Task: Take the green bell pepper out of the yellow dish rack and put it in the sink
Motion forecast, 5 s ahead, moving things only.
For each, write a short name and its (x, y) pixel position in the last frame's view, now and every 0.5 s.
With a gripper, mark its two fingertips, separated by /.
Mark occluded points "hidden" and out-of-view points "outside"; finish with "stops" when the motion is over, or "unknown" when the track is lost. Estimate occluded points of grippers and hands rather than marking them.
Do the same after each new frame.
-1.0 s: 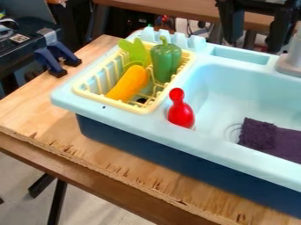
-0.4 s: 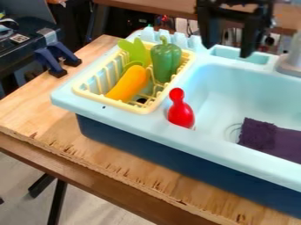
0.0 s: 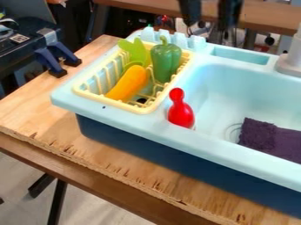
green bell pepper: (166, 61) (166, 61) (166, 61) (166, 61) (165, 61) (165, 61) (175, 53) (199, 40) (215, 59) (217, 84) (219, 95)
black gripper: (190, 25)/(225, 31) (163, 17)/(194, 23) (145, 23)/(174, 30) (139, 33)/(166, 39) (143, 38)/(166, 43) (152, 42)/(165, 45) (169, 35)/(176, 37) (195, 21)/(202, 23) (211, 41)/(218, 43) (214, 67)/(220, 68) (217, 80)/(223, 81)

